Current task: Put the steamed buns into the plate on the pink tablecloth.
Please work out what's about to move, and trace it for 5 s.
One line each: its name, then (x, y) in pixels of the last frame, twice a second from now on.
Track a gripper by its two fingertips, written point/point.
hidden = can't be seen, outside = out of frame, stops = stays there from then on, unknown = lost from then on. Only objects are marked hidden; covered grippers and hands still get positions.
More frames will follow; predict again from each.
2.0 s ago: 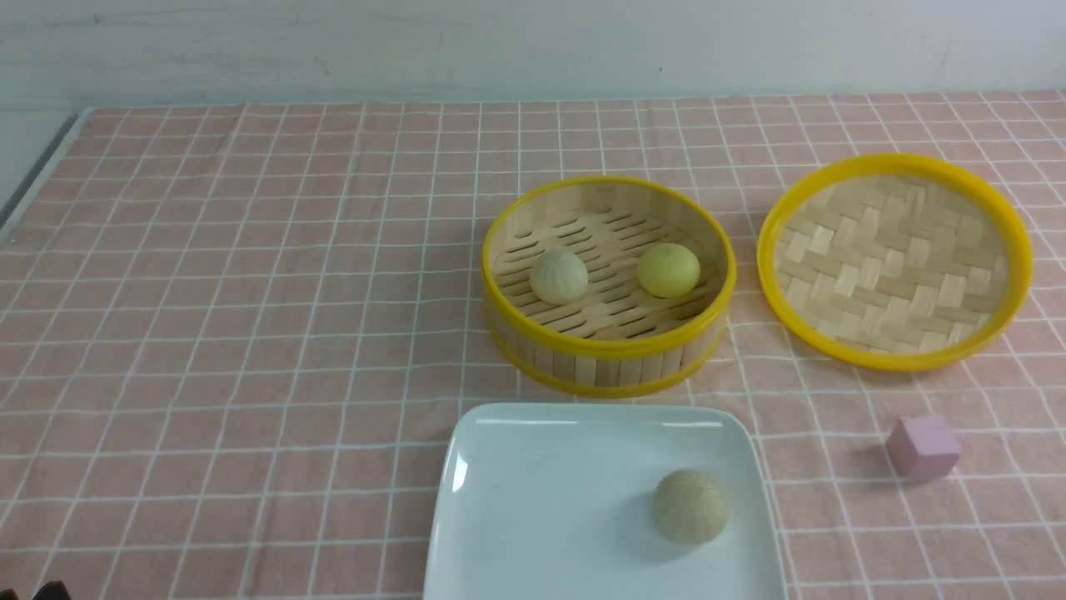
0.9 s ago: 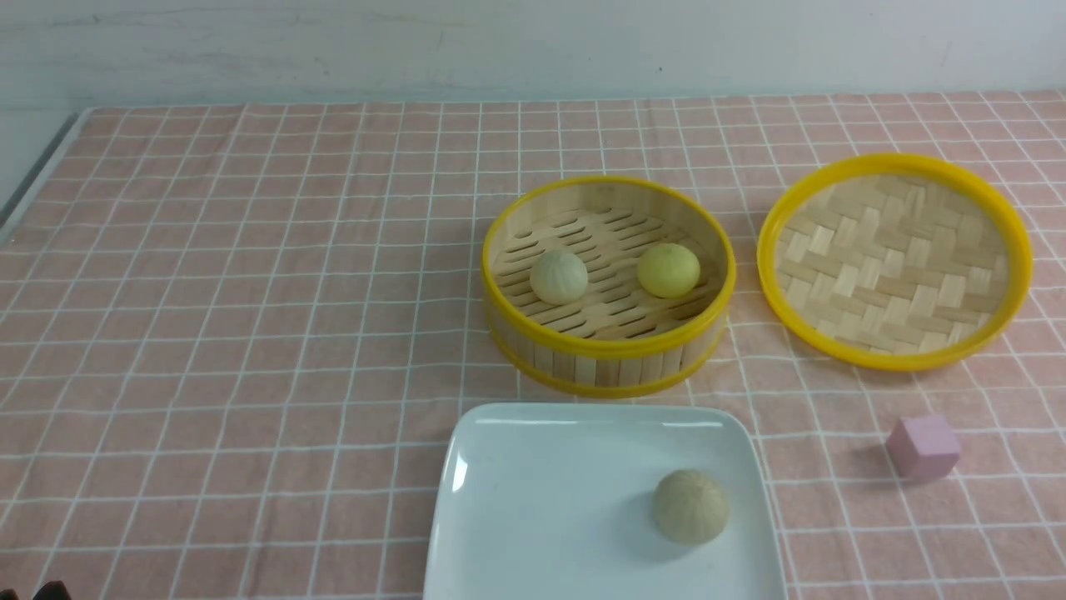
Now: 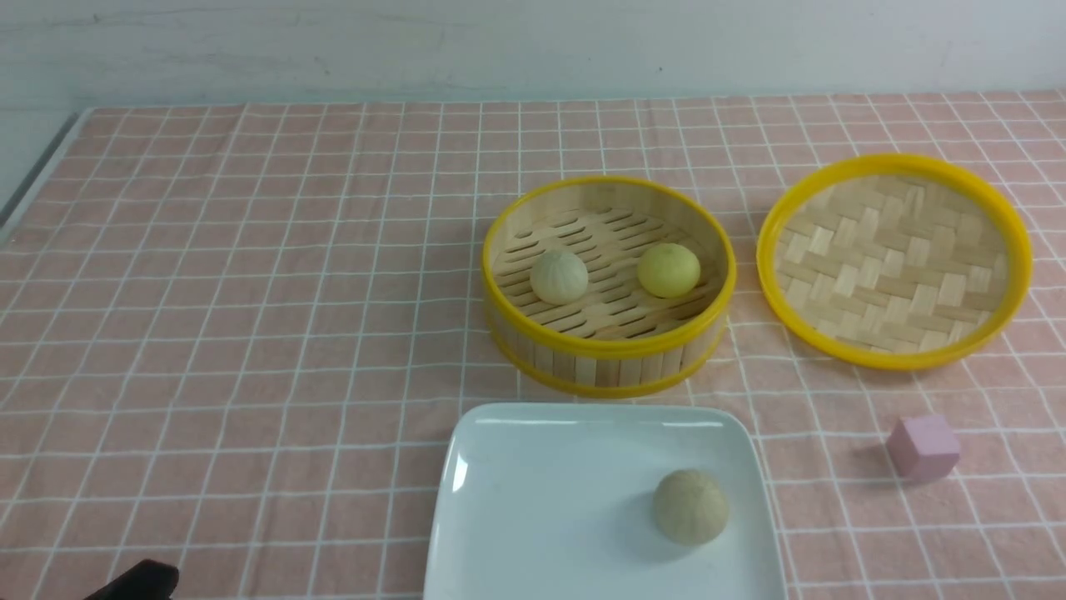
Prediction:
yellow steamed bun: (668, 270) (668, 270) (668, 270) (668, 270) (668, 270) (685, 253) (685, 325) (642, 473) (609, 474) (574, 453) (576, 457)
robot's left gripper: outside/(163, 575) (109, 526)/(111, 524) outside outside (189, 596)/(195, 592) (190, 594)/(199, 589) (188, 595)/(201, 588) (187, 595)/(203, 587) (185, 596)/(205, 586) (195, 499)/(196, 498) (464, 284)/(465, 283)
robot's right gripper: outside outside (897, 505)/(899, 505) (696, 292)/(720, 287) (630, 248)/(675, 226) (666, 257)/(684, 248) (714, 259)/(717, 258) (605, 446)/(611, 441) (593, 435)/(642, 403) (890, 364)/(891, 362) outside

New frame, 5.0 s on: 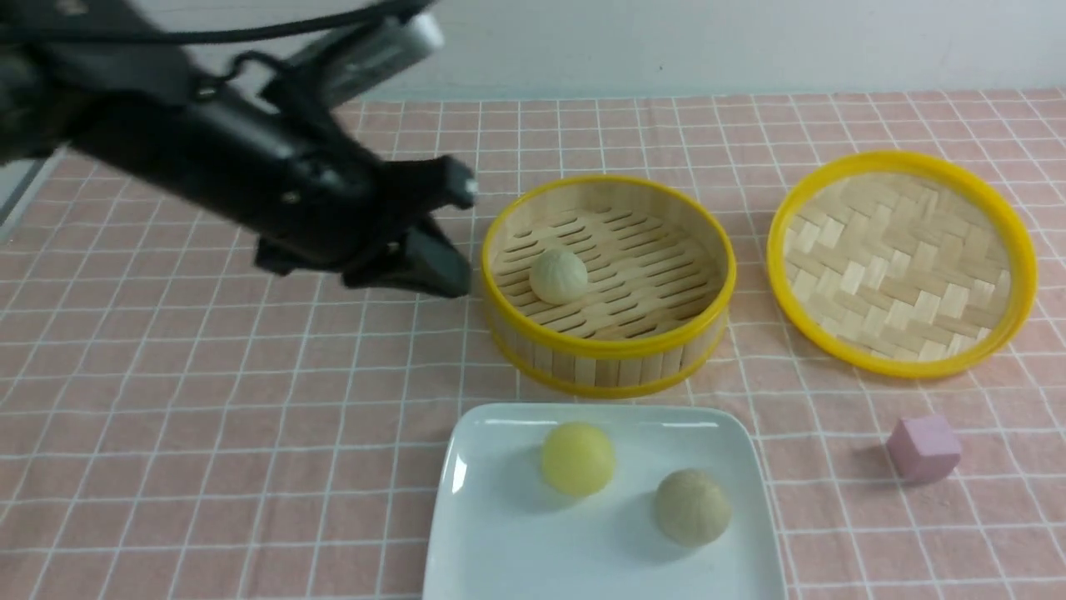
off-white steamed bun: (560, 277) (560, 277) (560, 282) (558, 110) (483, 490) (510, 490) (515, 498) stops
robot's left gripper: (464, 284)/(465, 283) (537, 256)/(576, 262) (551, 280)/(565, 283) (547, 100)/(551, 101) (481, 477)/(485, 478) (493, 459)/(530, 463) (482, 368)/(542, 376) (494, 368)/(499, 368) (483, 359)/(486, 359) (462, 371)/(467, 372) (367, 284)/(373, 286)

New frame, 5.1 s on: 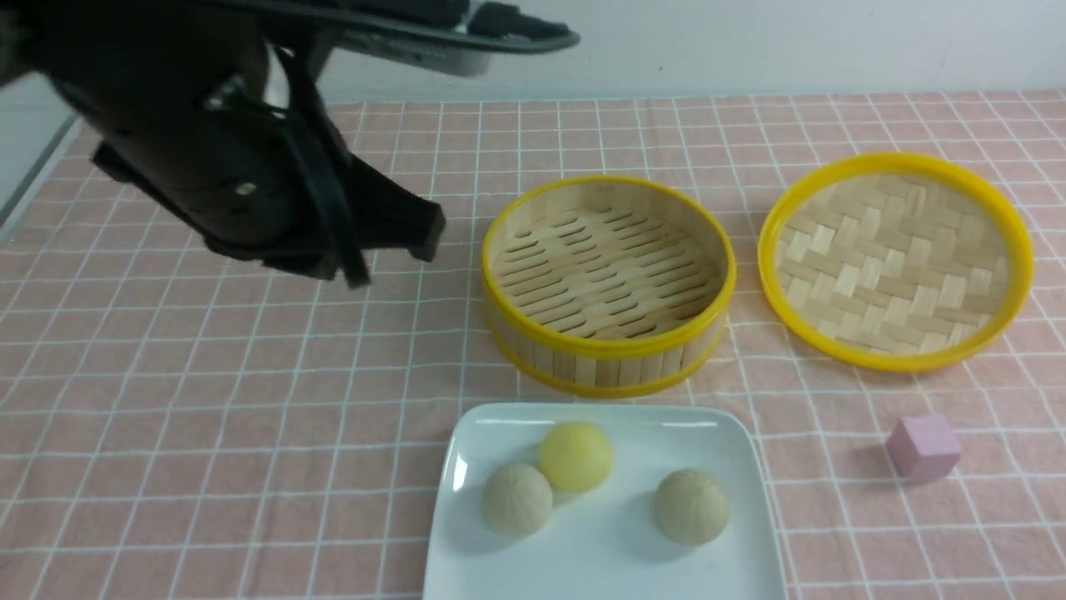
robot's left gripper: (328, 260)/(334, 261) (28, 426)/(35, 427) (126, 503)/(132, 503) (133, 456)/(141, 456) (76, 479)/(88, 480) (53, 557)/(66, 559) outside/(28, 598) outside outside stops

